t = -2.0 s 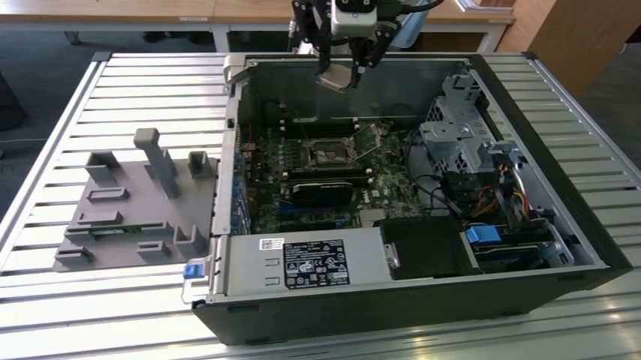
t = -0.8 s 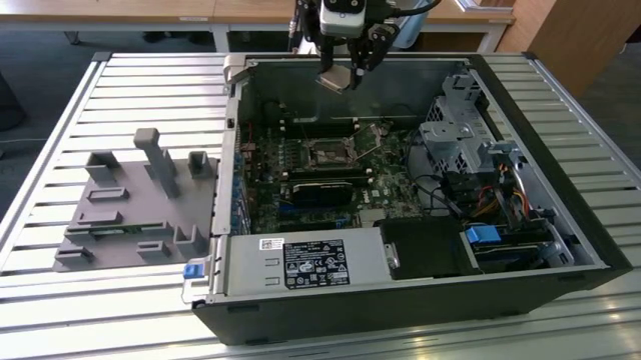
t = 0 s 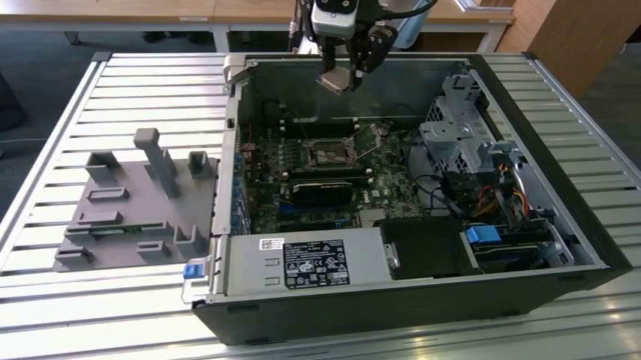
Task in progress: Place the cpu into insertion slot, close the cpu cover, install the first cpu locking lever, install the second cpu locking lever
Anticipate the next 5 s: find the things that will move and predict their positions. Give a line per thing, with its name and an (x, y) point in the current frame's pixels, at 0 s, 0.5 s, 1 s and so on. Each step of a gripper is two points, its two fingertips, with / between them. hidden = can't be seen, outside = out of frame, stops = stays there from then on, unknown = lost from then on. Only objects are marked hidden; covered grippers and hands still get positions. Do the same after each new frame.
silver CPU chip: (337, 80) (337, 81) (337, 82) (337, 83) (337, 83) (337, 84) (337, 85) (337, 88) (336, 91) (336, 94) (336, 98)
gripper: (351, 98)/(329, 84) (351, 99)/(330, 84) (351, 100)/(331, 84) (351, 101)/(332, 85) (350, 102)/(333, 85) (350, 104)/(334, 86) (349, 105)/(334, 87) (349, 108)/(335, 90) (348, 112)/(336, 93) (347, 115)/(337, 96) (346, 118)/(338, 99)

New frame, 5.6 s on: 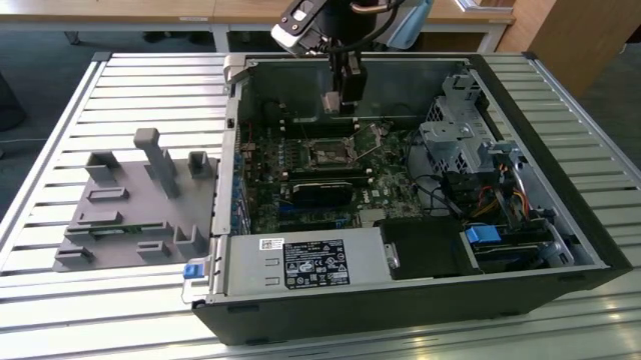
silver CPU chip: (335, 102) (335, 105) (335, 108) (335, 111) (335, 114) (335, 117) (334, 120) (334, 122) (334, 125) (334, 127) (333, 130)
gripper: (344, 123)/(339, 103) (344, 126)/(338, 106) (344, 128)/(338, 109) (344, 131)/(338, 111) (343, 133)/(338, 114) (342, 137)/(338, 118) (342, 139)/(338, 120) (341, 141)/(337, 123) (340, 144)/(336, 125) (340, 146)/(336, 128) (339, 149)/(335, 131)

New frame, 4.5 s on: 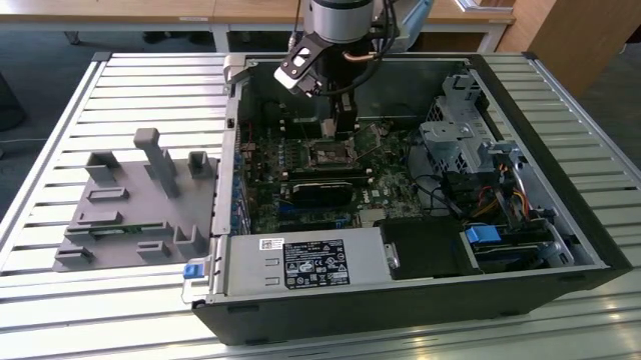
silver CPU chip: (334, 127) (333, 130) (333, 133) (333, 136) (333, 138) (333, 139) (333, 141) (333, 142) (333, 144) stops
gripper: (340, 146)/(336, 128) (339, 149)/(335, 131) (339, 152)/(335, 133) (338, 154)/(335, 136) (338, 157)/(334, 139) (338, 158)/(334, 139) (338, 158)/(334, 140) (337, 159)/(334, 141) (337, 161)/(334, 143) stops

